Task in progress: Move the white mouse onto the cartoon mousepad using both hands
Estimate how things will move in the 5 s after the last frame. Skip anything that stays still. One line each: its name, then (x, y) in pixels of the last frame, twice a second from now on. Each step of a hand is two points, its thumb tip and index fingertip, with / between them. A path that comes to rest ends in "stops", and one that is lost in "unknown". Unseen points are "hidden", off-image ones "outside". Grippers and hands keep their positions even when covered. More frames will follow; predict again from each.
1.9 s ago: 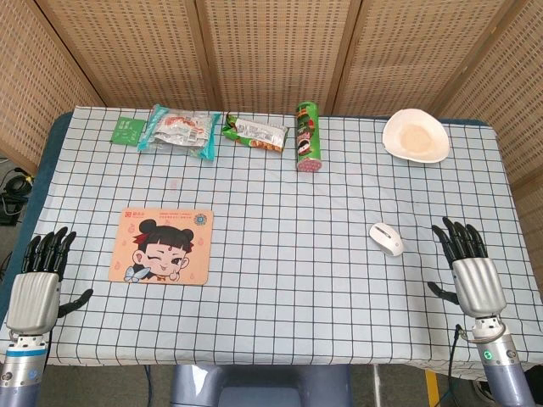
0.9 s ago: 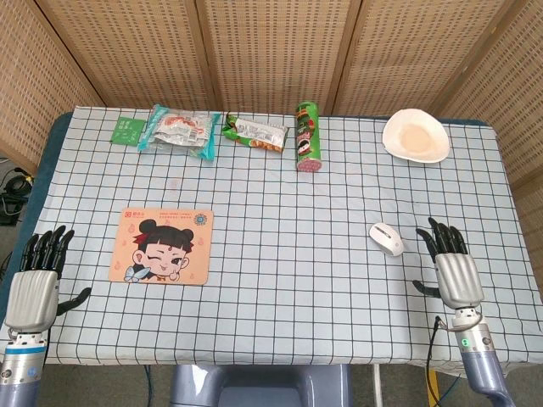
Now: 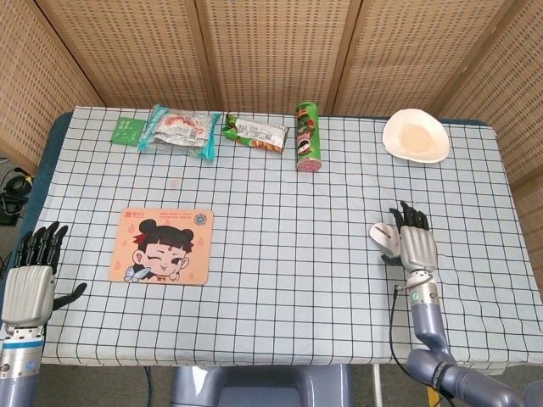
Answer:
white computer mouse: (386, 239) (387, 237) (391, 233) (393, 232) (376, 229) (322, 239) (299, 256) (283, 269) (278, 276) (278, 282) (278, 284)
right robot hand: (382, 256)/(390, 209) (380, 249)/(390, 203) (384, 247)/(392, 215) (386, 247)/(392, 218) (369, 245)/(374, 216) (318, 254)/(317, 224) (297, 272)/(294, 242) (282, 285)/(278, 254) (282, 290)/(276, 257) (294, 290)/(286, 249) (344, 274)/(341, 229)

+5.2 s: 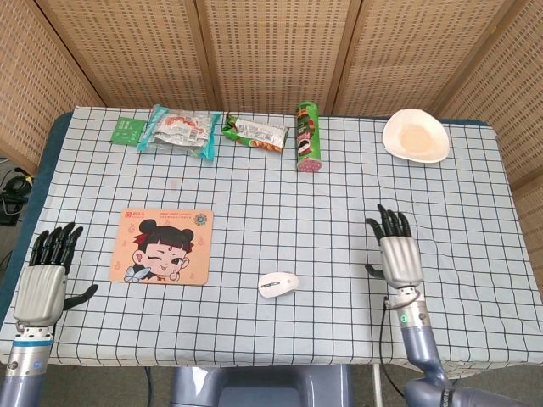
white computer mouse: (278, 284) (278, 284) (278, 284) (278, 284) (278, 284) (278, 284) (280, 279) (279, 271) stops
left robot hand: (97, 286)/(82, 227) (134, 281)/(132, 222) (187, 277)/(197, 220) (242, 288)/(257, 233) (258, 296)/(274, 243) (266, 299)/(283, 247) (270, 295)/(287, 243) (264, 278)/(278, 227) (265, 273)/(281, 224) (268, 280)/(288, 237) (272, 284)/(292, 248)
right robot hand: (367, 266)/(367, 220) (406, 271)/(412, 225) (414, 266)/(425, 220) (417, 263)/(430, 216) (419, 262)/(433, 214) stops

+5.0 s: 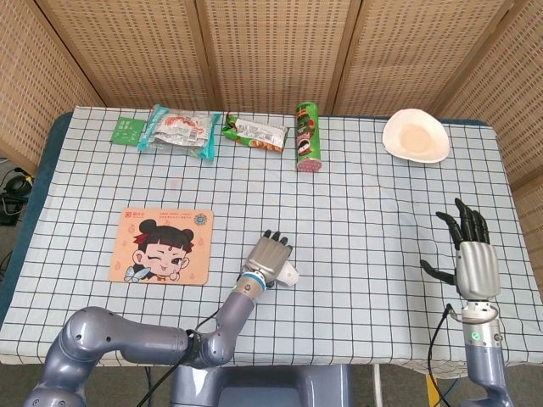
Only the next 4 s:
white computer mouse: (281, 270) (277, 264) (238, 246) (176, 247) (158, 252) (163, 262) (170, 262) (176, 257) (180, 256)
left robot hand: (272, 284)/(292, 248) (268, 275)/(290, 241) (224, 255)/(254, 227) (163, 254)/(194, 232) (145, 258)/(177, 238) (149, 268)/(183, 257) (153, 272)/(193, 259) (151, 275)/(204, 254) (157, 256)/(200, 231)

